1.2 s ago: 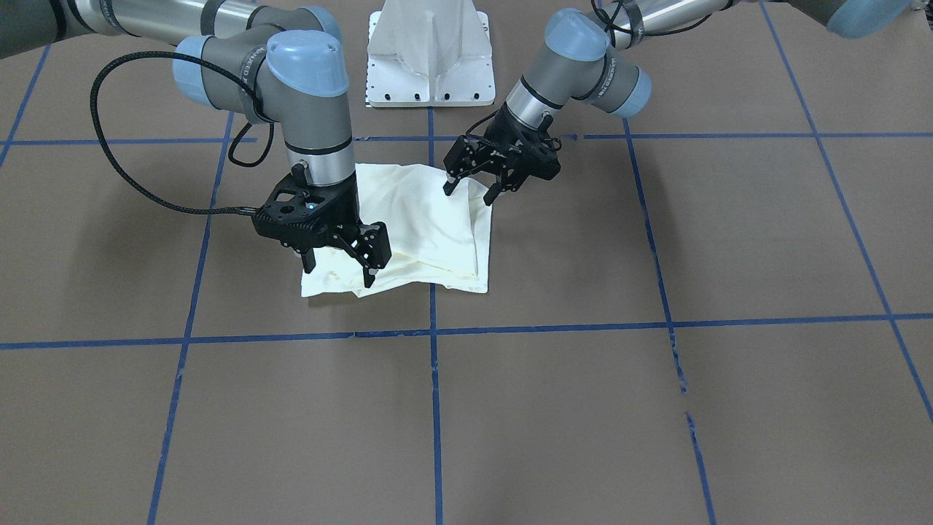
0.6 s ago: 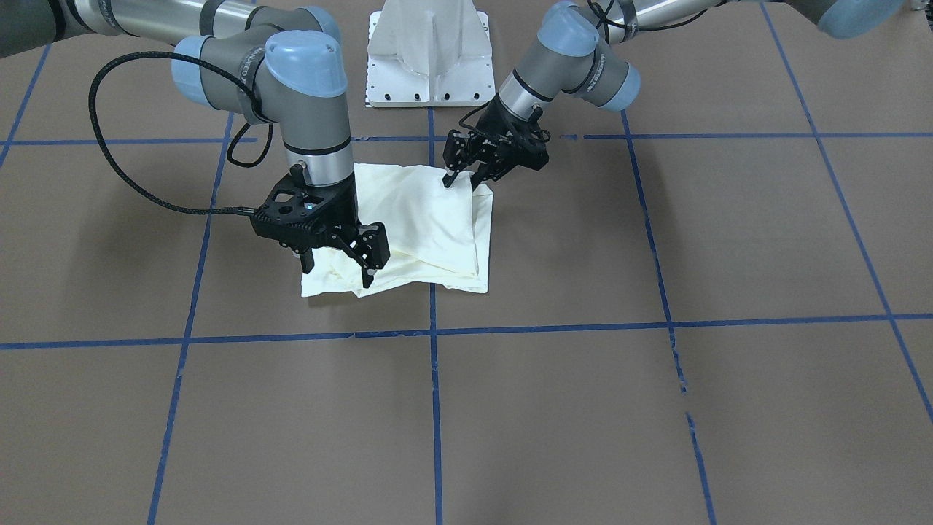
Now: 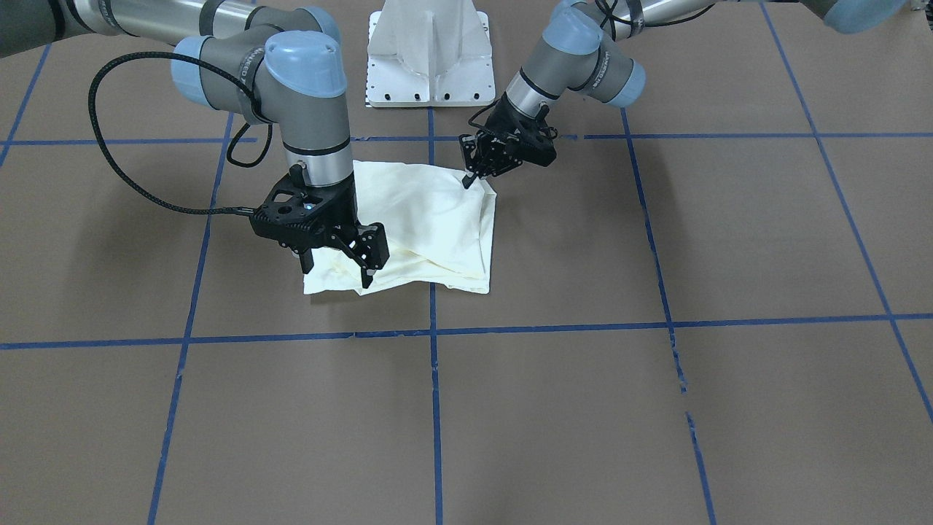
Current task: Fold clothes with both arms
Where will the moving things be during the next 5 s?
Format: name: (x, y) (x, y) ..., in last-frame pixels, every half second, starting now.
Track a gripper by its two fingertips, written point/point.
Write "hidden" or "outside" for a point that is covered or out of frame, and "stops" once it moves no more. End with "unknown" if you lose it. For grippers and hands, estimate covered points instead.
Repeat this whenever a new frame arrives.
robot's left gripper: (466, 187)/(465, 187) (479, 189)/(478, 188) (494, 180)/(468, 171) (480, 181)/(442, 168) (492, 196)/(454, 186) (499, 197)/(461, 187) (521, 198)/(481, 183) (653, 216)/(605, 197) (844, 219)/(783, 198) outside/(921, 167) outside
robot's right gripper: (366, 285)/(311, 272) (363, 286)/(309, 272) (363, 286)/(309, 272) (363, 285)/(309, 272) (362, 285)/(308, 272) (362, 285)/(308, 272) (348, 283)/(291, 274) (199, 282)/(131, 286) outside outside outside

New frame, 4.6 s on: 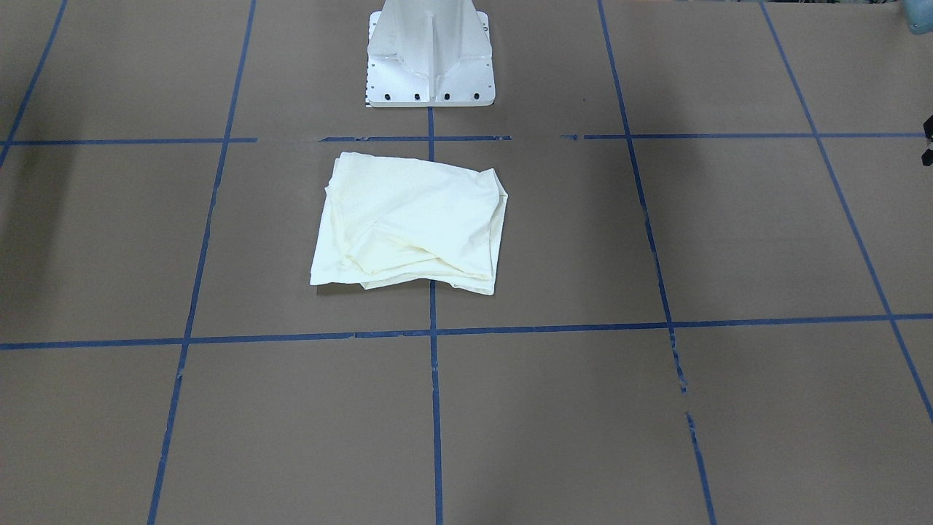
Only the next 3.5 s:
robot's left gripper: outside/(927, 164) outside/(932, 152) outside outside outside outside outside outside

